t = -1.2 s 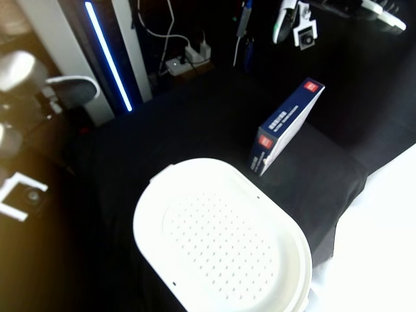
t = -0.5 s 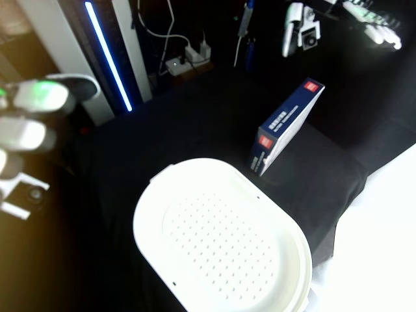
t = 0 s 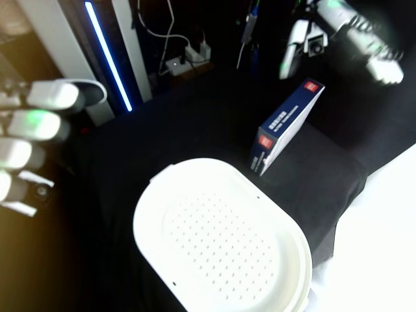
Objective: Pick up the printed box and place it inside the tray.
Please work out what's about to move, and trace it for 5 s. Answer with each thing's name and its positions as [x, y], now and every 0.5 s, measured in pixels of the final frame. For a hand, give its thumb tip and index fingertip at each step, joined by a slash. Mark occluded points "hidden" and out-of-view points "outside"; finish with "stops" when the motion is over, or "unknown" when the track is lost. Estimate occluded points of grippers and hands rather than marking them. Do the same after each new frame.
navy and white printed box: [286, 127] [286, 127] [289, 121] [294, 113] [298, 104] [285, 103] [258, 108] [231, 119] [222, 118] [219, 120] [218, 123]
left robot hand: [103, 94]/[80, 98] [105, 97]/[85, 101] [109, 99]/[92, 104] [114, 101]/[101, 107] [120, 103]/[110, 109] [144, 107]/[160, 123] [175, 111]/[225, 139] [184, 110]/[237, 135] [191, 114]/[240, 137] [195, 122]/[233, 140] [194, 126]/[225, 141]
right robot hand: [284, 77]/[378, 79] [263, 89]/[346, 117] [263, 88]/[331, 122] [277, 78]/[328, 103] [291, 68]/[324, 85] [283, 60]/[305, 80] [261, 59]/[275, 87] [242, 75]/[248, 111] [236, 75]/[240, 111] [234, 77]/[238, 112] [223, 72]/[265, 97]

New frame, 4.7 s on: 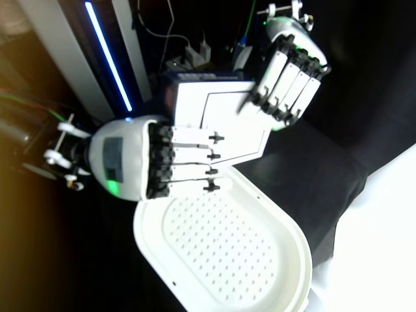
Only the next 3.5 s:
navy and white printed box: [218, 120] [218, 125] [214, 133] [212, 156] [210, 177] [205, 190] [194, 204] [200, 211]
left robot hand: [196, 123]/[230, 138] [192, 127]/[221, 144] [182, 131]/[209, 149] [182, 140]/[209, 160] [185, 145]/[223, 162] [186, 146]/[239, 156] [179, 130]/[240, 122] [177, 131]/[226, 138]
right robot hand: [234, 77]/[239, 112] [215, 68]/[283, 87] [221, 49]/[344, 70] [230, 41]/[366, 63] [232, 43]/[345, 65] [235, 44]/[318, 73] [237, 51]/[316, 77] [242, 56]/[314, 81]

